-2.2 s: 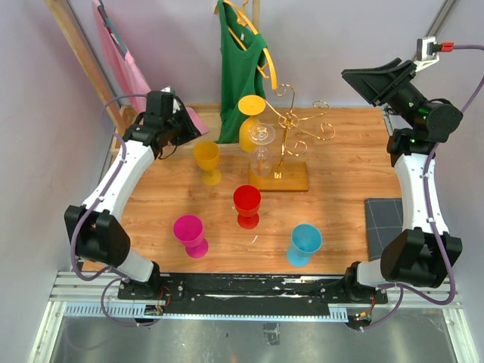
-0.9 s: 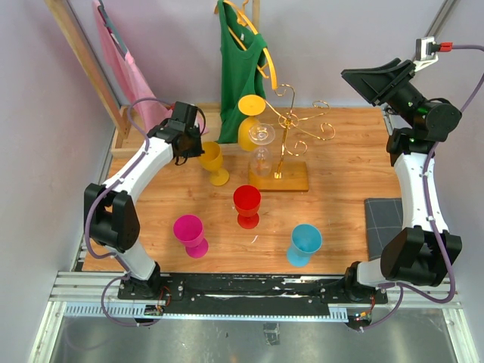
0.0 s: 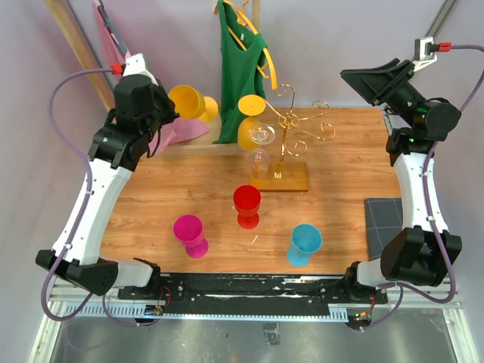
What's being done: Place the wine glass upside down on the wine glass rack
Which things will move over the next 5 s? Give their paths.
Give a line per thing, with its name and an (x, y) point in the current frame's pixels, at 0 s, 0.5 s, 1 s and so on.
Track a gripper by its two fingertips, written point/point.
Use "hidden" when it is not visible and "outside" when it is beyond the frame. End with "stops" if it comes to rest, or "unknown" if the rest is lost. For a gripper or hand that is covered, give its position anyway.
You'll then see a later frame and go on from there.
yellow wine glass: (192, 104) (205, 72) (247, 74) (239, 85) (223, 85) (220, 78) (219, 78) (218, 76) (234, 62) (277, 42) (313, 36)
robot's left gripper: (172, 102)/(172, 102) (179, 67)/(179, 67) (225, 65)/(225, 65) (227, 76)/(227, 76) (214, 73)/(214, 73) (212, 68)/(212, 68) (211, 67)/(211, 67) (212, 67)/(210, 67) (215, 68)/(197, 69) (211, 83)/(196, 82) (211, 91)/(198, 89)
robot's right gripper: (343, 73)/(342, 71) (336, 74)/(336, 72) (331, 78)/(331, 75) (319, 81)/(311, 71) (311, 94)/(288, 78) (296, 94)/(270, 81) (275, 89)/(260, 82) (262, 86)/(260, 85) (266, 86)/(265, 86) (308, 66)/(307, 65) (327, 41)/(327, 41)

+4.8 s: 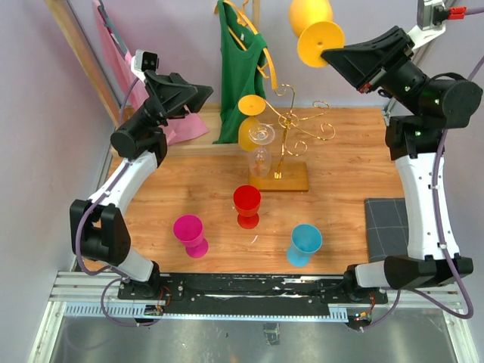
yellow wine glass: (315, 27) (309, 50) (303, 60) (286, 76) (276, 87) (275, 95) (275, 100) (277, 104) (284, 97) (289, 93) (285, 99)
robot's left gripper: (211, 88)/(197, 87) (210, 95)/(198, 94) (208, 100)/(196, 100) stops
robot's right gripper: (323, 50)/(323, 49) (314, 51)/(314, 51) (307, 55)/(307, 55) (288, 70)/(288, 71) (278, 80)/(278, 81) (276, 89)/(276, 90) (277, 92)/(277, 92) (281, 97)/(282, 98) (289, 92)/(290, 92) (291, 85)/(291, 85) (284, 86)/(284, 87)

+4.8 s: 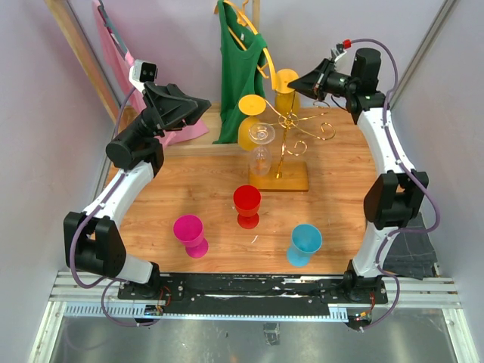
yellow wine glass: (287, 94) (284, 106) (288, 110) (287, 112) (279, 111) stops
robot's left gripper: (209, 102)/(197, 101) (209, 102)/(197, 101) (209, 102)/(197, 101) (209, 102)/(197, 101) (214, 108)/(204, 108) (218, 125)/(220, 124) (226, 170)/(233, 171) (229, 186)/(238, 188) (230, 190)/(238, 193) (234, 196)/(236, 196) (234, 196)/(234, 196)
robot's right gripper: (288, 85)/(289, 86) (280, 87)/(281, 89) (280, 91)/(281, 95) (282, 94)/(285, 99) (290, 91)/(293, 96) (301, 89)/(304, 93) (302, 90)/(305, 94) (301, 93)/(304, 97) stops

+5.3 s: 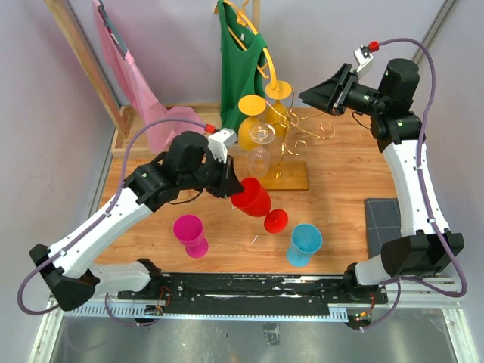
red wine glass: (258, 204) (256, 184) (233, 138) (225, 106) (221, 91) (219, 88) (219, 86) (240, 68) (290, 40) (332, 40) (333, 71)
robot's left gripper: (244, 188)/(244, 188) (238, 165)/(238, 165) (222, 122)/(222, 122) (215, 92)/(215, 92) (212, 85)/(212, 85) (211, 84)/(211, 84) (213, 83)/(208, 83) (220, 90)/(206, 88) (218, 94)/(205, 92) (217, 101)/(205, 100) (216, 107)/(204, 107)
robot's right gripper: (300, 95)/(304, 99) (301, 94)/(304, 99) (303, 96)/(306, 98) (302, 92)/(299, 87) (288, 82)/(275, 75) (271, 89)/(261, 84) (261, 91)/(260, 90) (270, 85)/(269, 84) (323, 57)/(322, 56) (352, 43)/(352, 43) (343, 68)/(343, 68)

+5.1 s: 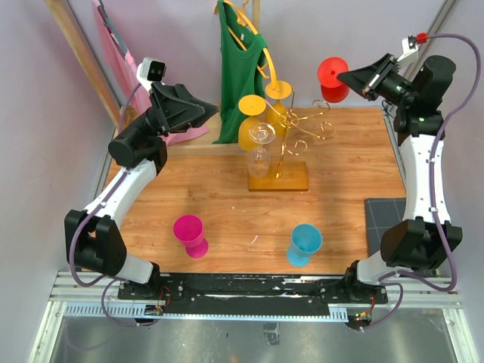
red wine glass: (334, 80) (326, 94) (316, 101) (309, 109) (315, 115) (324, 114) (321, 115) (319, 122) (317, 125) stops
robot's left gripper: (216, 107)/(204, 107) (217, 108)/(205, 107) (217, 108)/(205, 108) (218, 109)/(206, 108) (218, 109)/(206, 108) (218, 109)/(206, 109) (218, 109)/(206, 109) (218, 109)/(207, 109) (222, 111)/(215, 110) (209, 117)/(215, 117) (184, 179)/(193, 177)
robot's right gripper: (340, 75)/(340, 76) (330, 87)/(331, 87) (316, 94)/(316, 94) (314, 100)/(315, 100) (323, 107)/(323, 107) (332, 103)/(332, 103) (329, 101)/(329, 101) (329, 96)/(330, 102) (344, 96)/(345, 104) (362, 91)/(364, 99) (356, 91)/(358, 99)

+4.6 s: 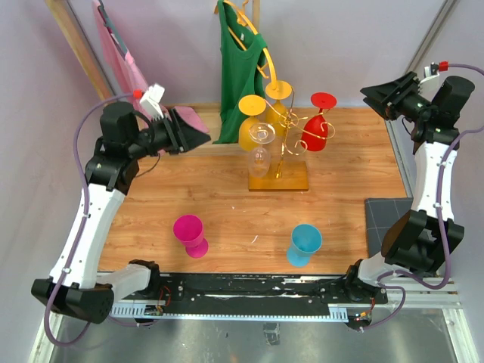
magenta wine glass: (191, 235) (191, 235) (191, 235) (191, 235) (190, 235) (189, 230) (188, 198) (182, 142) (212, 100) (249, 86) (246, 95)
robot's left gripper: (202, 136)/(210, 135) (180, 186)/(189, 184) (170, 213)/(179, 210) (166, 221)/(176, 219) (167, 222)/(178, 220) (172, 222)/(176, 222) (170, 195)/(170, 195) (157, 142)/(157, 142) (179, 93)/(179, 93) (234, 89)/(234, 89) (230, 97)/(230, 97)
robot's right gripper: (362, 90)/(364, 98) (355, 93)/(358, 101) (354, 97)/(356, 105) (353, 99)/(354, 107) (352, 100)/(354, 108) (352, 100)/(353, 108) (352, 100)/(354, 108) (355, 95)/(356, 103) (359, 89)/(361, 95) (345, 80)/(345, 82) (329, 74)/(320, 73)

